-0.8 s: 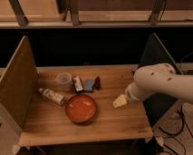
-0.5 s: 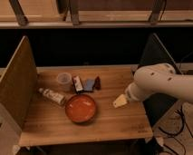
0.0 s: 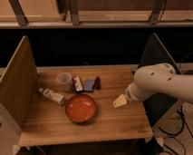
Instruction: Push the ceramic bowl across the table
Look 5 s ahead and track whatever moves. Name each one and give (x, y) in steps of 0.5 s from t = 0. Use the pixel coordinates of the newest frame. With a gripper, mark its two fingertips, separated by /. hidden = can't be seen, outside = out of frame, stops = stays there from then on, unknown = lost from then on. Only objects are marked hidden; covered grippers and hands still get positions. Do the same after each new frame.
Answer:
orange ceramic bowl: (81, 109) (81, 109) (81, 109) (81, 109) (81, 109) (81, 109) (81, 109) (81, 109) (81, 109) (84, 108) (94, 105)
robot's right gripper: (116, 106)/(137, 98) (116, 106)/(137, 98) (119, 105)/(133, 99) (125, 101)/(127, 100) (101, 97)/(102, 96) (93, 100)/(94, 98) (93, 100)/(94, 98) (72, 111)/(73, 110) (59, 116)/(59, 115) (59, 118)/(59, 117) (76, 110)/(77, 109)

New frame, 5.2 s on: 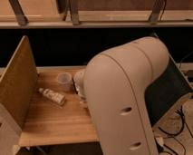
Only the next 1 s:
robot's right gripper: (83, 107)/(83, 106) (93, 91)/(94, 90) (110, 90)/(110, 88)

